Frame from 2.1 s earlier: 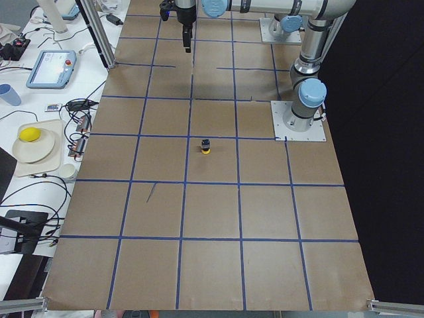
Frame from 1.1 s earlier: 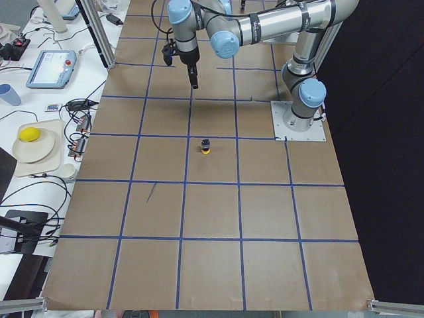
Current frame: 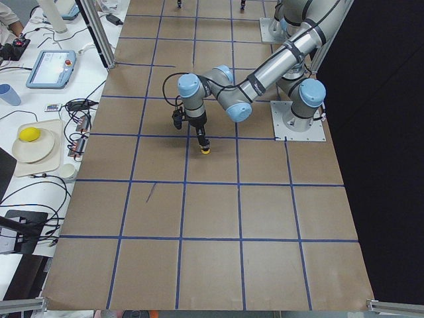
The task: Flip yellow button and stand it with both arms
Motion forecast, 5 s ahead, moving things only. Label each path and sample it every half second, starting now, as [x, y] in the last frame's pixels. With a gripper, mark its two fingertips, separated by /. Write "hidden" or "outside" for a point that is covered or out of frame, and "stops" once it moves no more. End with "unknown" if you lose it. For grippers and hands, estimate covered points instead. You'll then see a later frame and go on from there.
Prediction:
yellow and black push button: [205, 146] [205, 146] [205, 146] [204, 142] [199, 124] hidden hidden [196, 44] [196, 25] [197, 14] [198, 8]
robot's left gripper: [204, 145]/[202, 130] [204, 149]/[202, 135] [205, 146]/[204, 141] [202, 143]/[202, 138] [198, 122]/[198, 116] [197, 96]/[197, 89] [197, 68]/[197, 62] [197, 51]/[197, 45] [198, 32]/[198, 26] [199, 20]/[200, 14] [200, 18]/[201, 12]
robot's right gripper: outside outside outside [218, 1]/outside [215, 0]/outside [206, 1]/outside outside outside/[212, 2] outside/[210, 4] [192, 0]/[207, 5] outside/[206, 4]

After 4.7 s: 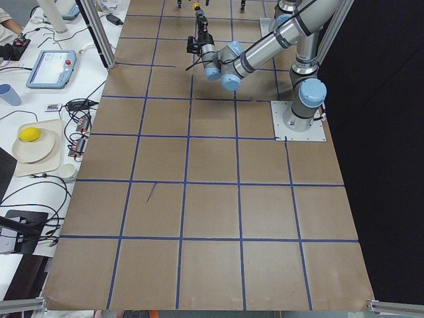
robot's left gripper: [199, 18]/[200, 13] [200, 17]/[201, 12] [200, 16]/[201, 11] [200, 16]/[201, 10] [201, 15]/[201, 10] [201, 15]/[202, 10] [201, 15]/[202, 10] [201, 19]/[202, 4] [203, 19]/outside [199, 42]/[198, 23] [191, 52]/[190, 36]
robot's right gripper: outside/[207, 5] outside/[206, 4] outside/[205, 5] outside/[204, 5] [190, 0]/[203, 5] [193, 3]/[200, 5] [193, 2]/[200, 4] outside/[199, 3] outside outside outside

